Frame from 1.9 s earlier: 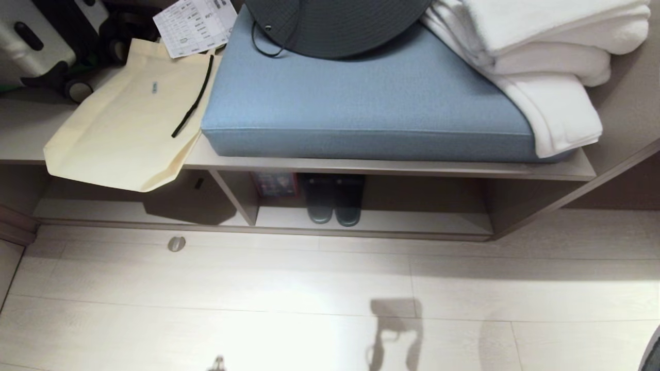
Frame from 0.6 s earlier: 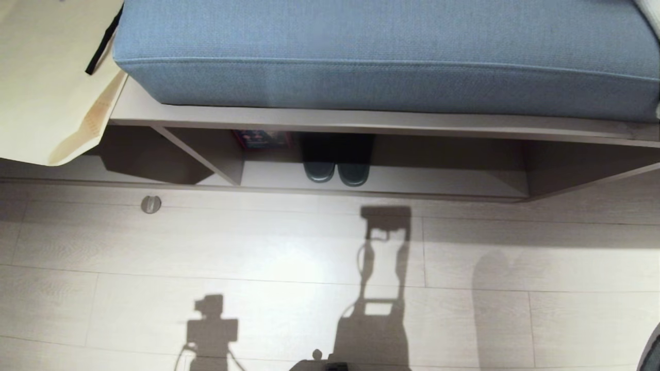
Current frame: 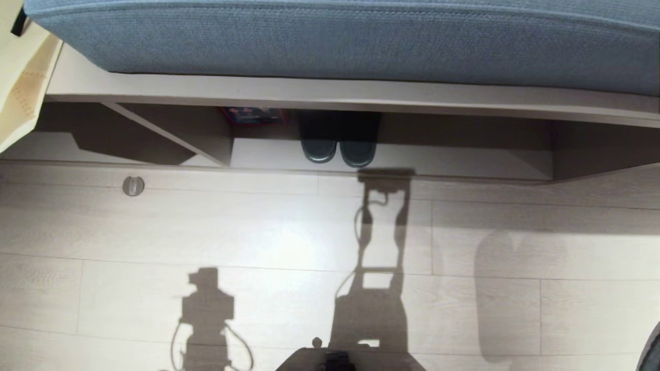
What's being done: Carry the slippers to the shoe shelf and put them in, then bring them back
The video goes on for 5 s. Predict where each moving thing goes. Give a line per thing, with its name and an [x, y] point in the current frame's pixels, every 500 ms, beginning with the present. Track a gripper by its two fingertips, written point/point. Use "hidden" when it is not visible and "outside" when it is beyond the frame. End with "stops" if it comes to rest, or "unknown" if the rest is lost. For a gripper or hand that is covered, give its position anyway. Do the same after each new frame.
dark grey fabric slipper: [654, 353] [654, 353] [654, 353] [654, 354] [658, 358] [627, 330] [559, 261] [524, 204] [517, 154] [503, 114] [492, 91]
dark grey fabric slipper: hidden hidden hidden hidden hidden [650, 299] [598, 246] [562, 193] [563, 141] [549, 105] [535, 82]
robot's right gripper: outside outside outside outside outside [641, 332]/[643, 332] [562, 237]/[564, 236] [527, 185]/[529, 184] [531, 139]/[534, 138] [520, 104]/[522, 103] [513, 78]/[515, 78]

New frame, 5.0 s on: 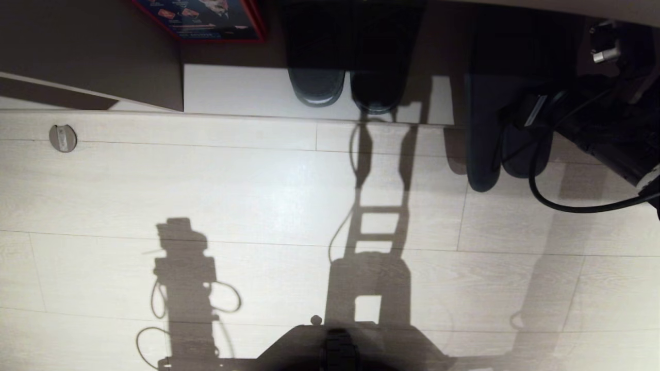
dark grey fabric slipper: [492, 91] [483, 80] [474, 80] [467, 84] stops
dark grey fabric slipper: [535, 82] [529, 74] [527, 72] [536, 72] [541, 73] [544, 73] [547, 74] stops
robot's right gripper: [513, 78]/[515, 78] [505, 63]/[508, 63] [494, 62]/[507, 60] [482, 64]/[521, 57] [483, 74]/[533, 65] [492, 97]/[548, 85] [520, 102]/[552, 95] [567, 120]/[569, 119] [608, 165]/[610, 165] [652, 179]/[654, 178] outside

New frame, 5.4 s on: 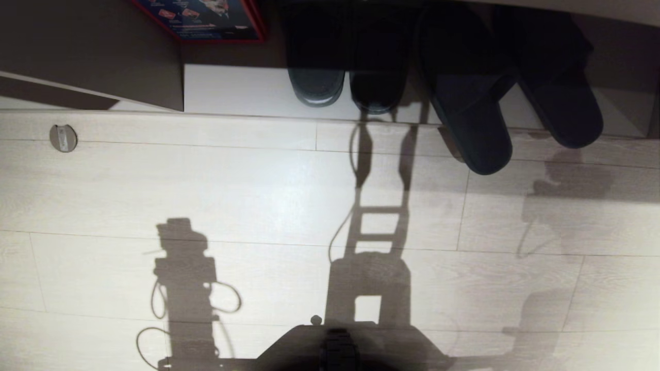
robot's right gripper: outside outside outside outside outside outside outside [582, 209]/[584, 208] [531, 173]/[553, 163] [510, 135]/[560, 113] [495, 120]/[554, 99]

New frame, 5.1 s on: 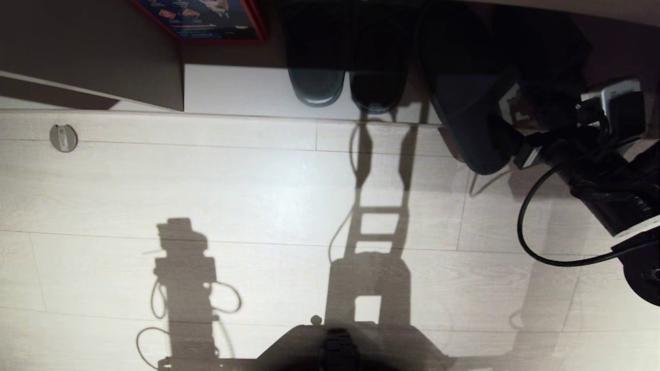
dark grey fabric slipper: [466, 87] [468, 79] [470, 68] [473, 67] [475, 65] [481, 66] [502, 102] [523, 138] [561, 180] [610, 215] [641, 227]
dark grey fabric slipper: [550, 74] [550, 74] [550, 72] [551, 70] [548, 67] [548, 68] [571, 99] [595, 131] [621, 158] [646, 168] hidden
robot's right gripper: [492, 118]/[552, 97] [482, 89]/[544, 77] [478, 70]/[539, 64] [488, 45]/[552, 40] [488, 34]/[549, 30] [512, 33]/[518, 33] [527, 38]/[529, 38] [543, 91]/[546, 91] [573, 149]/[575, 149] [659, 198]/outside outside

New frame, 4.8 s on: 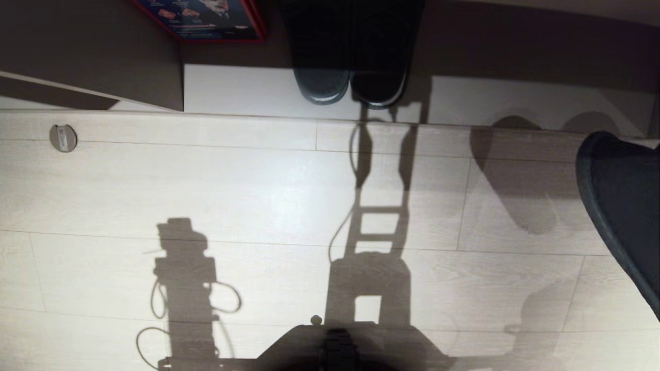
dark grey fabric slipper: [632, 227] [640, 278] [621, 330] [608, 345] [605, 347] stops
dark grey fabric slipper: [658, 165] hidden [651, 312] [650, 316] [649, 322] [648, 329] stops

